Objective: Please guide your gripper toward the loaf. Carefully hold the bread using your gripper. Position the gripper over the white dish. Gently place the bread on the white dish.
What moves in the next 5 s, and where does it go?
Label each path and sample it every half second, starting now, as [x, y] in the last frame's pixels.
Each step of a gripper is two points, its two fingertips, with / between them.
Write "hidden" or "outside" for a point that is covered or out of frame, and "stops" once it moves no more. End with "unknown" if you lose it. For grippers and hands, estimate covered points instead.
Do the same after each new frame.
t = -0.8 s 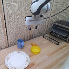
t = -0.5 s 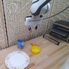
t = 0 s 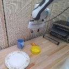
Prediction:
small orange bread loaf: [34, 45] [34, 45] [34, 45] [34, 45] [34, 44] [34, 44] [34, 41] [33, 35] [28, 34] [24, 40] [21, 49]
gripper: [38, 32]/[33, 32] [39, 36]/[34, 37] [38, 40]/[33, 42] [37, 44]/[32, 45] [36, 44]/[32, 46] [36, 44]/[32, 45] [35, 40]/[32, 41] [34, 34]/[31, 35] [29, 33]/[26, 33] [23, 37]/[19, 38] [18, 47]/[13, 48]

